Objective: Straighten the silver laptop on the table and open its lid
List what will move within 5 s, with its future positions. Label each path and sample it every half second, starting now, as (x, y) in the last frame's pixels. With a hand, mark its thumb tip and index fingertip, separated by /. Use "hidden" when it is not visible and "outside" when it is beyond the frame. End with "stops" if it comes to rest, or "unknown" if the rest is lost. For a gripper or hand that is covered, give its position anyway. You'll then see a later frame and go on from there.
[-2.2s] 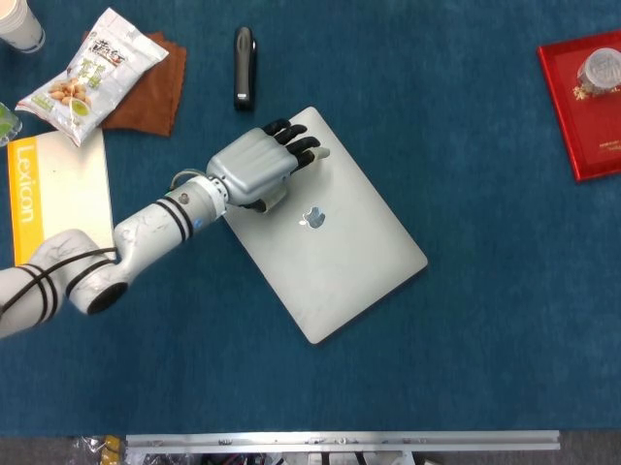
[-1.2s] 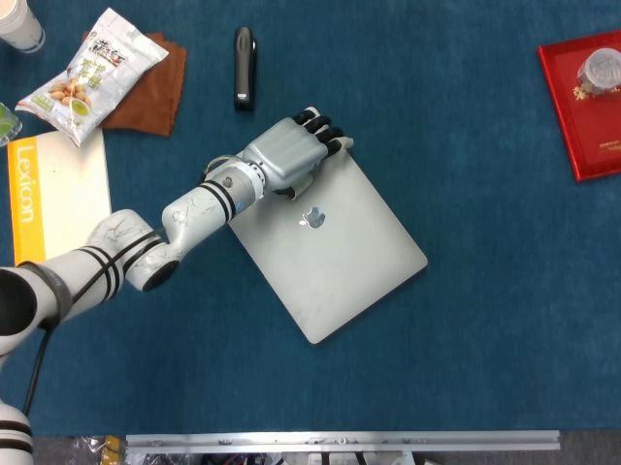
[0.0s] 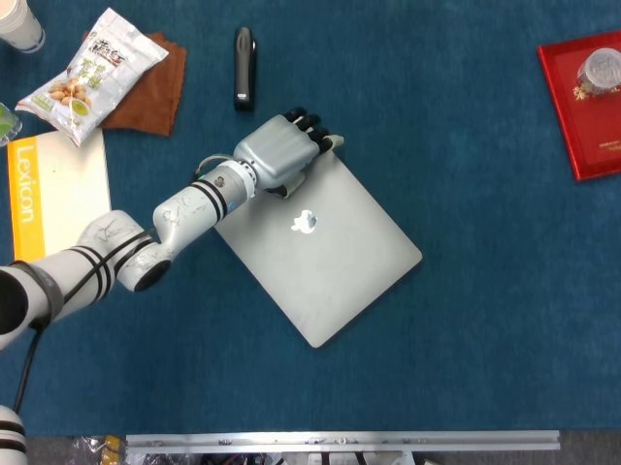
silver laptop: (306, 228) (289, 246) (283, 248) (283, 248) (283, 248) (282, 248) (281, 249) (281, 249) (279, 250) (274, 253) (268, 256)
left robot hand: (304, 175)/(342, 139) (289, 173)/(327, 137) (276, 173)/(312, 135) (279, 172)/(314, 135) (280, 171)/(316, 135) (263, 170)/(297, 131) (260, 170)/(293, 130) (271, 172)/(305, 133) (267, 173)/(299, 134) (250, 175)/(282, 135) (229, 175)/(258, 134)

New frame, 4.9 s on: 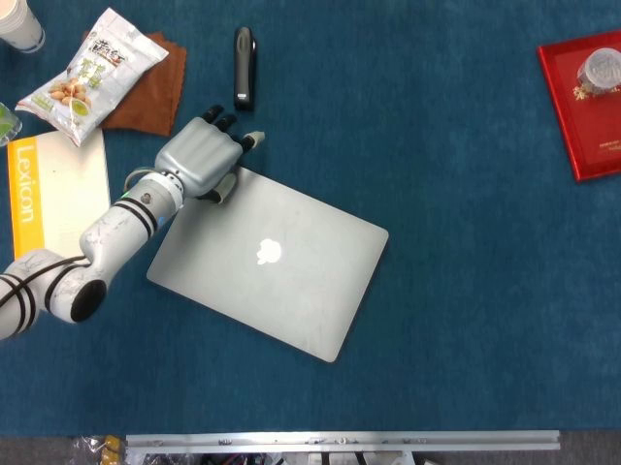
left robot hand: (234, 176)/(263, 136) (212, 171)/(238, 127) (187, 188)/(210, 134) (144, 230)/(176, 166) (125, 281)/(171, 218) (148, 322)/(196, 264) (189, 341)/(237, 285) (231, 347)/(279, 293) (260, 343)/(305, 288) (268, 341)/(313, 287) (270, 346)/(314, 292)

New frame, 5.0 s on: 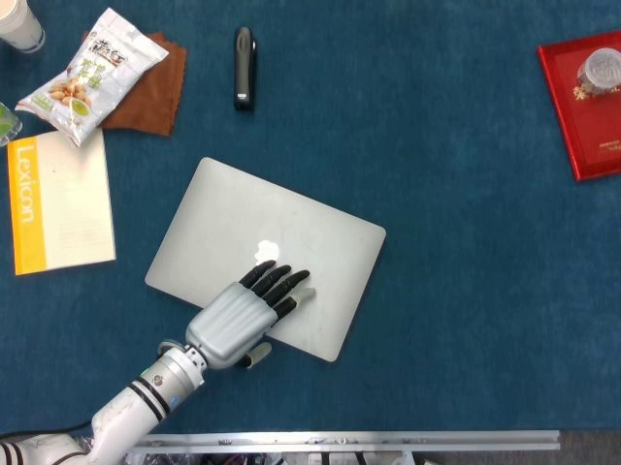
silver laptop: (267, 258) (267, 258) (270, 256) (277, 250) (283, 246) (286, 235) (292, 230) (296, 224) stops
left robot hand: (270, 346)/(314, 292) (277, 345)/(321, 292) (295, 346)/(341, 292) (312, 338)/(359, 284) (326, 331)/(371, 276) (333, 317)/(376, 263) (345, 307)/(387, 252) (354, 297)/(400, 241) (335, 294)/(382, 241) (276, 262)/(317, 196) (188, 209)/(213, 136)

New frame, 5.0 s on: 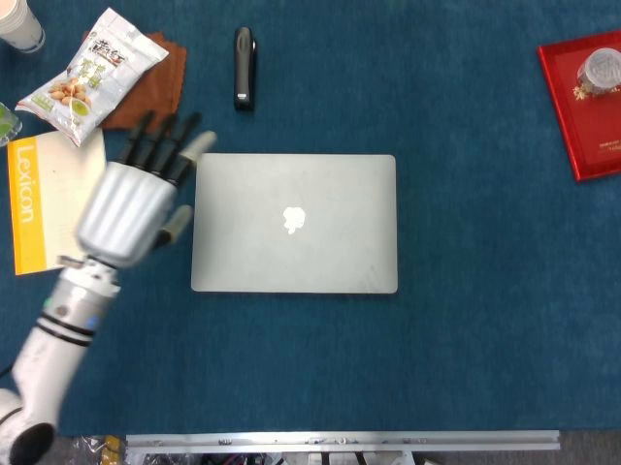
silver laptop: (295, 224) (295, 224) (295, 224) (295, 224) (295, 224) (295, 224) (295, 224) (295, 224) (295, 222) (294, 218) (292, 205)
left robot hand: (188, 209)/(213, 136) (88, 212)/(100, 132) (47, 212)/(48, 130) (20, 208)/(11, 127) (9, 204)/(0, 126) outside outside outside outside outside outside
right robot hand: outside outside (508, 269)/(495, 163) (467, 284)/(440, 184) (407, 299)/(365, 210) (355, 307)/(304, 228) (315, 303)/(262, 234) (296, 299)/(243, 233) (292, 299)/(236, 231) (287, 291)/(236, 227) (283, 272)/(234, 219)

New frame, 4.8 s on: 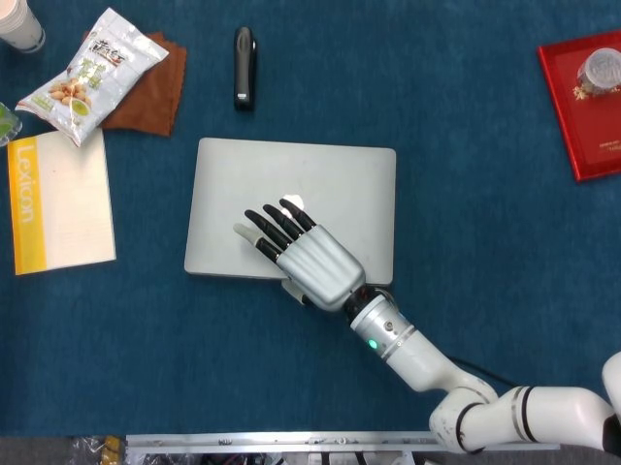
silver laptop: (292, 211) (293, 195) (293, 180) (292, 176) stops
left robot hand: outside outside outside (0, 260)/(3, 201) (61, 285)/(76, 217) (119, 305)/(144, 234) (160, 308)/(195, 243) (180, 304)/(216, 242) (186, 306)/(220, 246) stops
right robot hand: (283, 282)/(235, 227) (283, 258)/(233, 206) (284, 235)/(231, 184) (282, 220)/(226, 170) (286, 208)/(228, 158) (289, 199)/(231, 149) (292, 196)/(233, 145) (294, 194)/(234, 143) (297, 192)/(236, 141) (308, 179)/(246, 126) (332, 143)/(269, 87)

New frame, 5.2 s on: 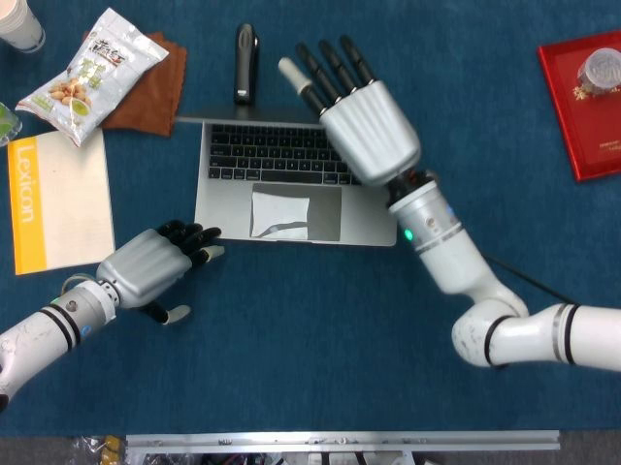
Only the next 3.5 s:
silver laptop: (297, 174) (297, 158) (298, 137) (299, 124) stops
left robot hand: (188, 309)/(222, 250) (189, 308)/(223, 249) (188, 307)/(222, 248) (188, 308)/(222, 249) (176, 291)/(207, 228) (109, 237)/(134, 166) outside outside
right robot hand: (344, 122)/(282, 62) (375, 79)/(317, 13) (402, 39)/(353, 0) (413, 24)/(380, 0) (390, 54)/(365, 0) (472, 87)/(452, 0) outside outside

